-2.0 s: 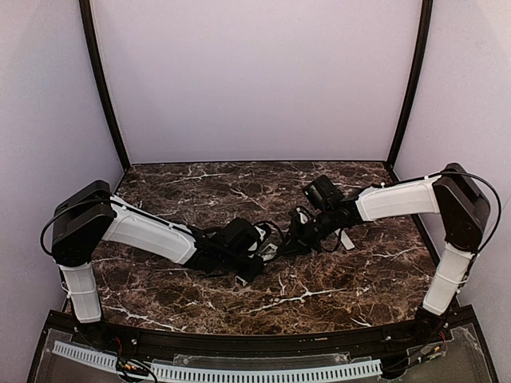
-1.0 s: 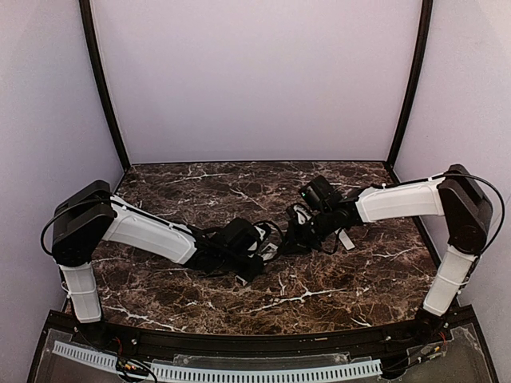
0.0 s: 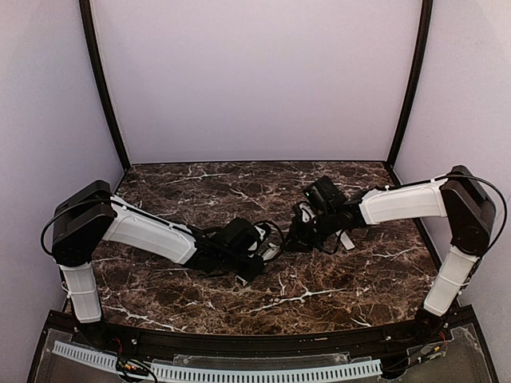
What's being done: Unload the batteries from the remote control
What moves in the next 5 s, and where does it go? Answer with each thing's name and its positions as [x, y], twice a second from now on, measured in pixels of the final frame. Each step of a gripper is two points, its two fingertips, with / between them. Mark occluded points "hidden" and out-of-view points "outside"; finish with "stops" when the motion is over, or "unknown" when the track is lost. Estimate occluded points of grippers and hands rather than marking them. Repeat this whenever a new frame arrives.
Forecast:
thin clear-handled screwdriver: [288, 246] [289, 246] [288, 246] [287, 245] [279, 241] [292, 234] [300, 232] [307, 231] [314, 230] [313, 233] [312, 236]
robot's left gripper: [255, 264]/[262, 268] [255, 264]/[262, 268] [255, 264]/[263, 268] [256, 264]/[264, 268] [258, 263]/[266, 268] [259, 263]/[266, 268] [257, 263]/[268, 270] [250, 255]/[271, 268] [220, 200]/[246, 220] [170, 166]/[196, 195] [161, 175]/[186, 201]
robot's right gripper: [283, 246]/[286, 248] [281, 248]/[285, 249] [282, 248]/[285, 249] [282, 248]/[285, 249] [272, 242]/[275, 243] [286, 235]/[289, 236] [308, 222]/[311, 223] [313, 226]/[317, 226] [313, 226]/[316, 226] [310, 229]/[314, 228] [309, 233]/[316, 233]

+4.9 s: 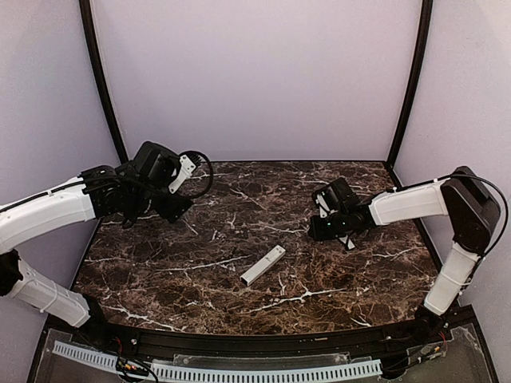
robot's left gripper: [160, 174]/[185, 201] [165, 185]/[190, 207] [155, 183]/[181, 197] [118, 190]/[147, 196] [116, 202]/[144, 205] [122, 206]/[149, 210] [116, 210]/[143, 213] [115, 206]/[143, 208] stops
robot's right gripper: [310, 232]/[316, 232] [311, 237]/[319, 236] [307, 197]/[332, 195] [326, 181]/[356, 180] [339, 183]/[369, 184] [340, 188]/[369, 189] [341, 191]/[370, 191] [347, 189]/[377, 185] [358, 198]/[387, 191] [373, 208]/[401, 204] [378, 204]/[405, 200]

